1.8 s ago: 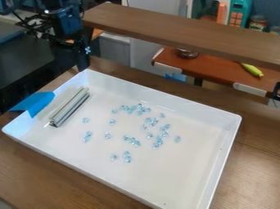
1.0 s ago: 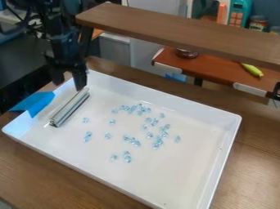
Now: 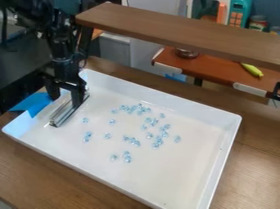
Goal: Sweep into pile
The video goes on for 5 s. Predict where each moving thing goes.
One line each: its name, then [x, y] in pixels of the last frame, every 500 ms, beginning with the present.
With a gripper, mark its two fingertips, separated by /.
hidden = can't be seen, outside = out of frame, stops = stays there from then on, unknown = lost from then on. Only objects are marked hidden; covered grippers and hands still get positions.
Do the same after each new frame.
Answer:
silver metal bar: [70, 107] [70, 107] [70, 107] [70, 109] [71, 114] [85, 127] [110, 142] [148, 157] [137, 132] [108, 109] [89, 100]
blue translucent beads: [136, 130] [136, 130] [136, 130] [136, 130] [136, 130] [137, 131] [141, 133] [152, 140] [156, 142] stops
robot gripper: [54, 100]/[77, 106] [55, 104]/[76, 111] [57, 109]/[73, 115] [60, 111]/[71, 117] [60, 116]/[71, 122] [76, 129]/[87, 135] [101, 143]/[113, 149] [139, 158]/[153, 164] [130, 133]/[143, 139] [100, 110]/[112, 116] [79, 102]/[90, 107]

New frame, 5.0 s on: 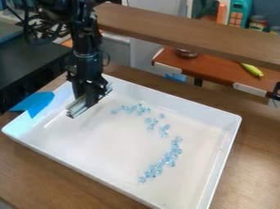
silver metal bar: [89, 100] [89, 108] [95, 111] [105, 113] [124, 119] [150, 132] [171, 147] [153, 125] [152, 124] [154, 125] [169, 139]
blue translucent beads: [156, 142] [156, 142] [156, 142] [156, 142] [159, 144] [168, 151] [180, 159] stops
robot gripper: [79, 102]/[90, 107] [80, 109]/[89, 115] [86, 111]/[95, 118] [97, 113]/[105, 120] [115, 120]/[124, 127] [140, 133]/[148, 140] [157, 147]/[167, 156] [141, 125]/[150, 133] [141, 124]/[149, 131] [144, 125]/[152, 132] [158, 140]/[166, 147]

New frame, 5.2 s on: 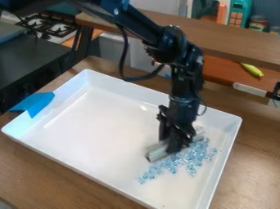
silver metal bar: [175, 144] [167, 144] [134, 134] [120, 151] [124, 155] [132, 156] [155, 157] [180, 155] [144, 123] [105, 112] [82, 120]
blue translucent beads: [183, 161] [184, 163] [184, 163] [184, 163] [186, 159] [187, 153] [192, 150] [200, 148] stops
white plastic tray: [128, 138] [128, 138] [128, 138] [128, 138] [129, 136] [130, 134] [131, 131] [131, 129] stops
robot gripper: [164, 145]/[171, 153] [154, 145]/[163, 153] [124, 135]/[134, 141] [112, 152]/[126, 157] [116, 157]/[131, 161] [124, 160]/[139, 163] [146, 160]/[163, 162] [171, 159]/[188, 160] [137, 125]/[153, 127] [98, 113]/[111, 116] [71, 122]/[85, 127]

